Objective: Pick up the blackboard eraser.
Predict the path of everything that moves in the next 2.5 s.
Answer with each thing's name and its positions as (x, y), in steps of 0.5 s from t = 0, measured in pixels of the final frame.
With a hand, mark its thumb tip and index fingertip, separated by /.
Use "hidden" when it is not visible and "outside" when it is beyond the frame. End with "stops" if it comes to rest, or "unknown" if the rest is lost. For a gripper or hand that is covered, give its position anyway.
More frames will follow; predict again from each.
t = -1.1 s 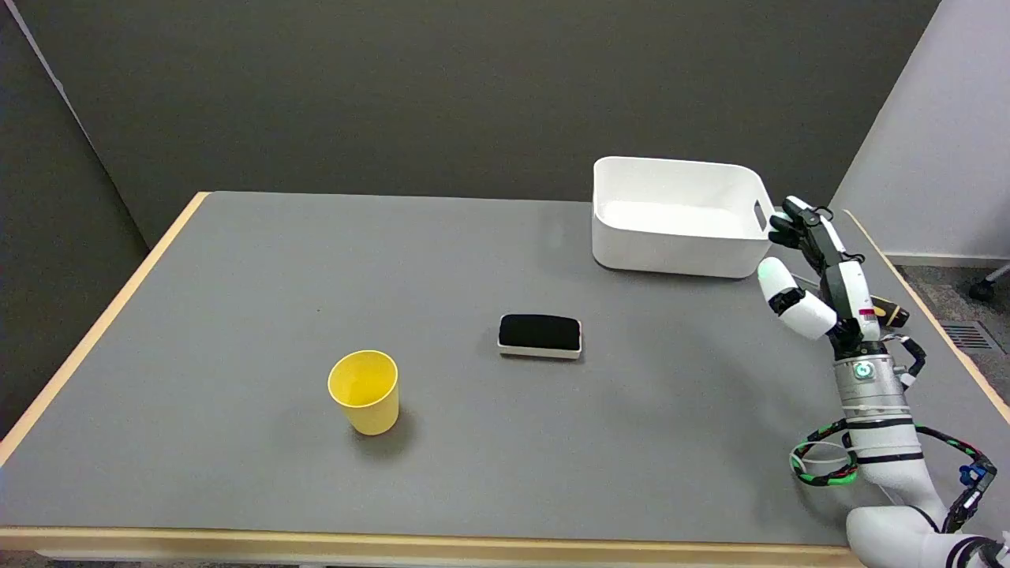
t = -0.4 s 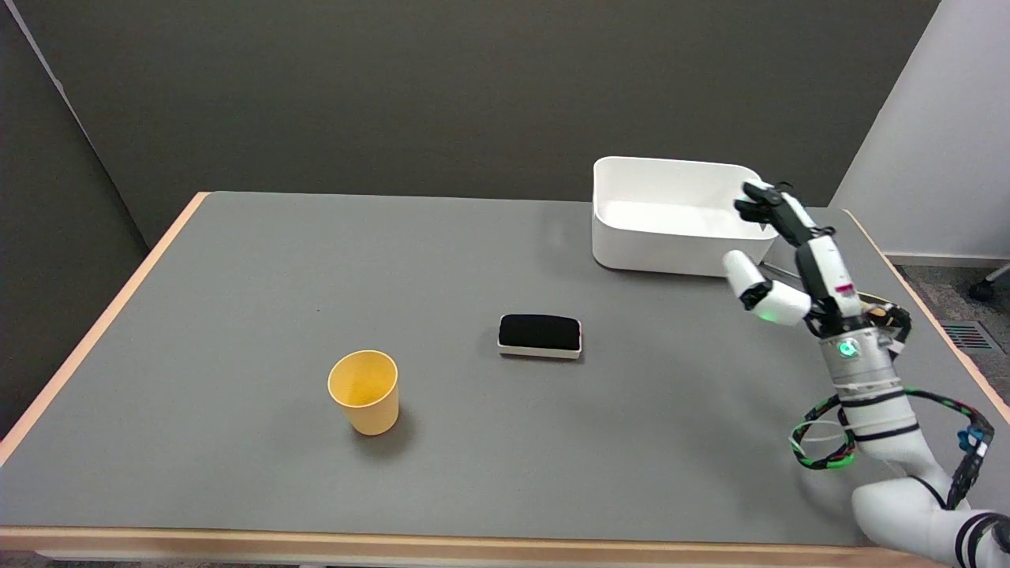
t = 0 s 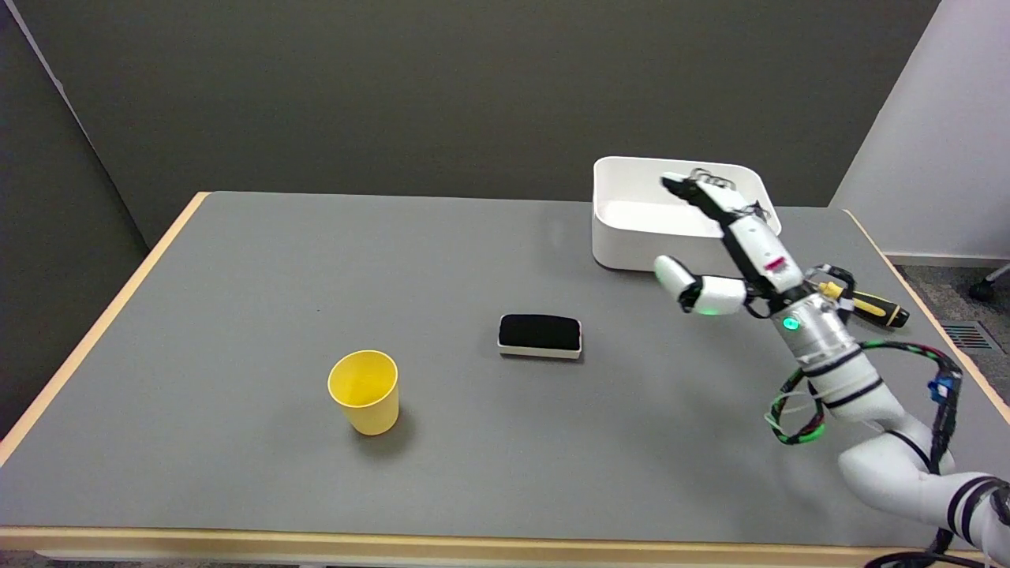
white five-fingered robot hand: (660, 262)/(663, 183) (573, 295)/(573, 206) (516, 332)/(511, 250) (503, 355)/(500, 281) (508, 367)/(511, 297) (520, 368)/(517, 305)

